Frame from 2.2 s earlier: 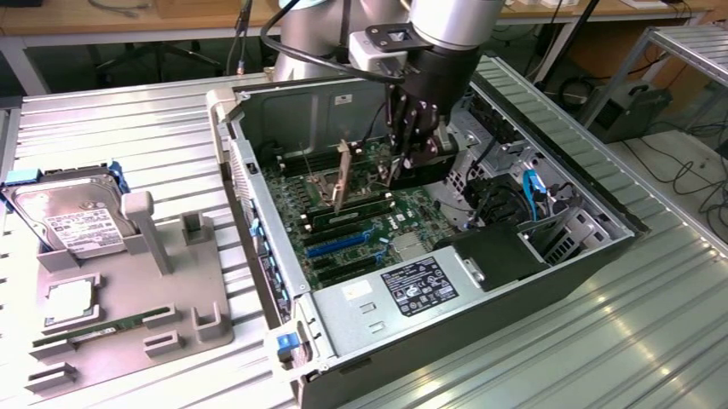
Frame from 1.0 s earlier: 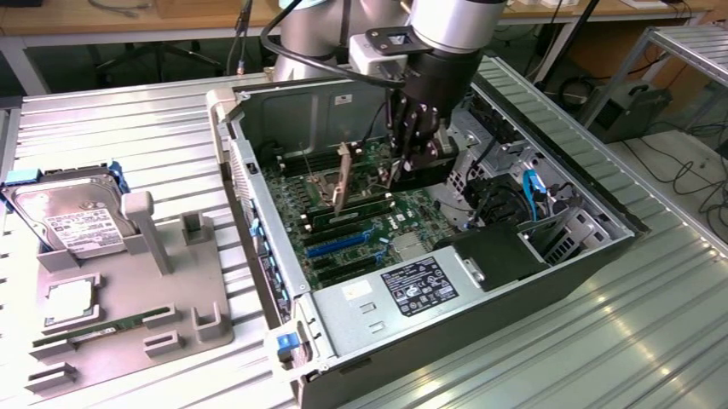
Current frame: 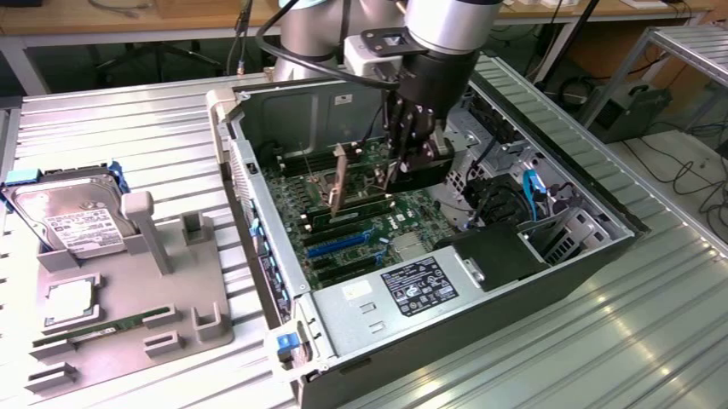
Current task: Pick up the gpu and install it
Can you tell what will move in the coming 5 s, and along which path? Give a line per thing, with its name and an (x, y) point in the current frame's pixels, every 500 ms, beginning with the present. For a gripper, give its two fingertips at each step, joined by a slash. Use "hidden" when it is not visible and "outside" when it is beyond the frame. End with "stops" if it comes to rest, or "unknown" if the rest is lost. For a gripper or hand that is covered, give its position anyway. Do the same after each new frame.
black graphics card with metal bracket: (392, 177) (391, 177) (389, 178) (388, 178) (387, 179) (386, 180) (384, 181) (384, 181) (383, 182) (377, 186) (371, 190)
gripper: (394, 168)/(400, 177) (393, 168)/(399, 178) (392, 168)/(398, 178) (391, 169)/(397, 179) (391, 169)/(396, 179) (390, 170)/(395, 179) (388, 171)/(394, 181) (388, 171)/(393, 181) (388, 172)/(393, 182) (378, 176)/(383, 186) (373, 178)/(378, 188)

